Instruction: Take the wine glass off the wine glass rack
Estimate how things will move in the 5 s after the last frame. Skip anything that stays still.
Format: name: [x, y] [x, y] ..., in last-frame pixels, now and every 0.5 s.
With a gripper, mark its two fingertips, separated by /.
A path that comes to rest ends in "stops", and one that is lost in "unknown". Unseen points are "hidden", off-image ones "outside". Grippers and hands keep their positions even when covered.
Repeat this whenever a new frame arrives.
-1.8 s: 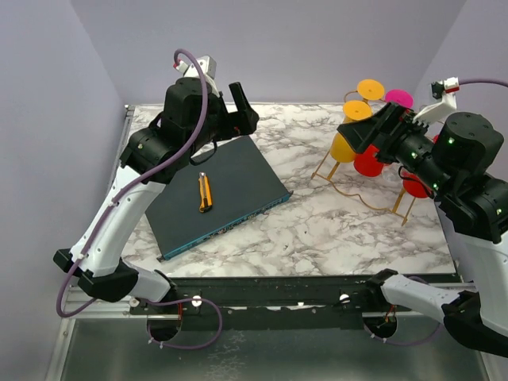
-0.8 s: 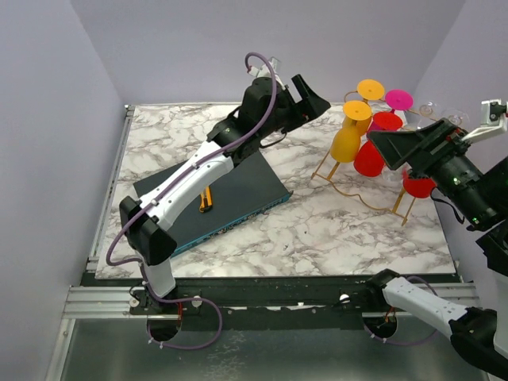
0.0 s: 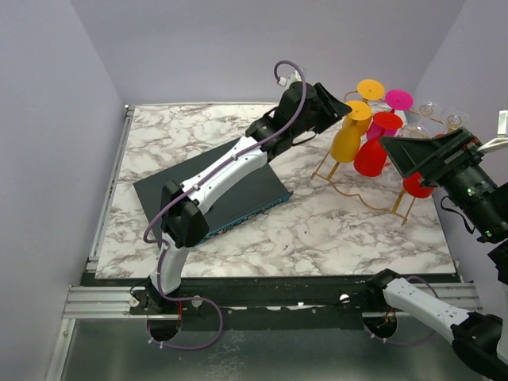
yellow wine glass: [348, 136] [346, 132] [348, 131] [352, 133] [351, 135] [349, 136] [347, 139] [313, 151] [286, 139] [276, 126] [281, 119]
robot's left gripper: [340, 116]/[349, 109] [348, 110]/[349, 109] [351, 110]/[351, 110] [354, 112]/[354, 112] [352, 114]/[352, 114] [349, 113]/[349, 113] [348, 117]/[348, 117] [324, 130]/[324, 130] [251, 119]/[251, 119] [244, 105]/[244, 105] [241, 98]/[241, 98]
robot's right gripper: [382, 135]/[399, 141] [385, 135]/[402, 142] [386, 135]/[403, 142] [386, 135]/[403, 142] [385, 135]/[402, 142] [386, 135]/[404, 143] [386, 135]/[404, 143] [362, 138]/[382, 146] [323, 156]/[341, 160] [299, 143]/[311, 146] [293, 136]/[298, 133]

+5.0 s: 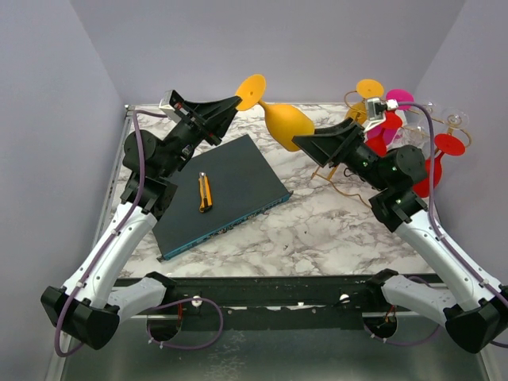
yellow wine glass: [281, 119] [285, 117] [302, 122] [311, 139] [286, 188] [267, 223] [262, 230] [256, 231] [247, 231] stops
robot's left gripper: [240, 97]/[240, 97] [238, 93]/[238, 93] [248, 135]/[234, 109] [204, 152]/[219, 131] [189, 160]/[212, 143] [173, 156]/[200, 140] stops
robot's right gripper: [294, 136]/[297, 131] [292, 134]/[292, 132] [313, 122]/[313, 122] [309, 151]/[309, 151] [275, 205]/[275, 205] [256, 233]/[256, 233] [253, 236]/[253, 236] [243, 235]/[253, 230] [239, 234]/[252, 229] [237, 225]/[253, 218] [278, 160]/[308, 160]

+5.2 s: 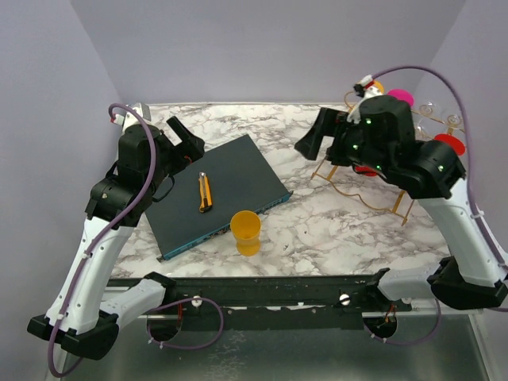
red wine glass: [375, 147] [375, 147] [375, 147] [375, 147] [375, 147] [375, 146] [374, 146] [374, 146] [378, 145] [383, 150] [389, 158]
robot's left gripper: [176, 156]/[202, 141] [180, 155]/[206, 140] [181, 155]/[207, 140] [183, 153]/[209, 137] [185, 151]/[210, 136] [186, 150]/[211, 135] [187, 150]/[212, 135] [188, 150]/[212, 135] stops
robot's right gripper: [298, 145]/[328, 149] [345, 113]/[372, 128] [361, 121]/[380, 137] [380, 118]/[391, 134] [388, 124]/[395, 138] [391, 129]/[395, 138] [393, 127]/[396, 136] [392, 125]/[395, 132] [394, 126]/[394, 127] [396, 126]/[396, 126] [400, 129]/[400, 129]

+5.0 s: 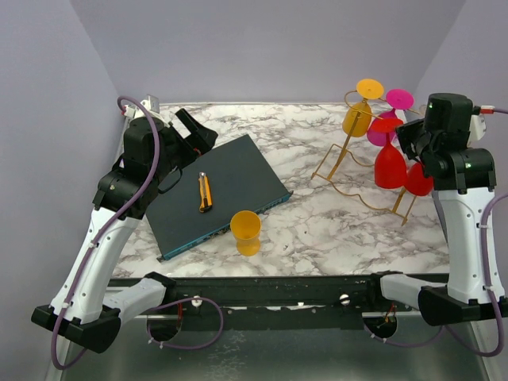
red wine glass: [389, 158] [386, 159] [373, 162] [325, 162] [295, 159] [285, 157] [282, 157] [282, 155] [286, 151] [291, 162] [293, 166]
robot's left gripper: [192, 149]/[216, 133] [199, 149]/[221, 133] [218, 153]/[236, 136] [258, 157]/[269, 139] [271, 146]/[275, 131] [274, 142]/[275, 136] [276, 143]/[276, 143] [276, 155]/[276, 155] [287, 189]/[287, 189] [286, 196]/[286, 196] [282, 199]/[282, 199]
robot's right gripper: [400, 129]/[400, 129] [400, 131]/[400, 131] [386, 138]/[386, 138] [342, 134]/[342, 134] [303, 134]/[303, 134] [294, 137]/[294, 137] [292, 134]/[298, 141] [312, 125]/[329, 133] [312, 123]/[332, 130] [318, 123]/[339, 130] [316, 134]/[337, 141]

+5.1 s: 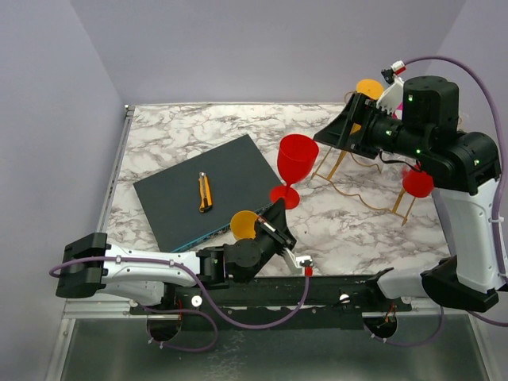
red wine glass: [294, 167] [299, 171] [301, 176] [303, 176] [311, 159] [308, 164] [299, 192] [287, 209] [285, 211] stops
robot's left gripper: [284, 202]/[284, 202] [287, 205]/[287, 205] [287, 209]/[287, 209] [291, 202]/[284, 213] [291, 191]/[291, 211] [259, 137]/[289, 167] [207, 109]/[240, 115] [204, 135]/[228, 127] [208, 141]/[231, 132] [206, 144]/[229, 135] [206, 145]/[229, 137]
robot's right gripper: [316, 137]/[336, 144] [315, 159]/[329, 162] [324, 169]/[327, 170] [328, 169]/[328, 169] [339, 152]/[339, 152] [332, 159]/[332, 159] [320, 188]/[320, 188] [306, 199]/[306, 199] [302, 201]/[302, 201] [301, 204]/[301, 204] [298, 204]/[301, 205]

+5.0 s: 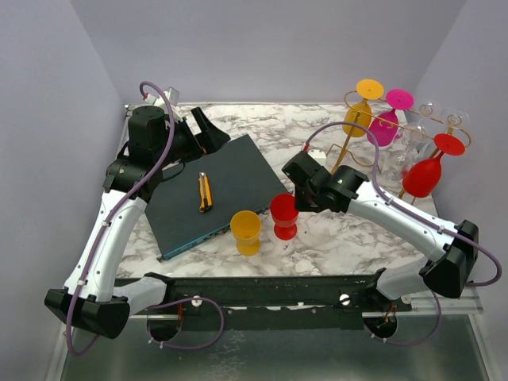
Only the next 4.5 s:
robot's left gripper: [206, 145]/[229, 137] [206, 147]/[229, 138] [206, 147]/[229, 138] [207, 145]/[230, 137] [209, 145]/[232, 138] [212, 144]/[234, 136] [215, 142]/[236, 134] [217, 139]/[238, 132] stops
robot's right gripper: [298, 205]/[301, 205] [300, 197]/[308, 197] [321, 170]/[337, 173] [378, 157]/[397, 166] [394, 147]/[415, 158] [408, 121]/[430, 136] [419, 121]/[437, 136] [417, 137]/[430, 150] [430, 130]/[440, 145] [425, 130]/[434, 145]

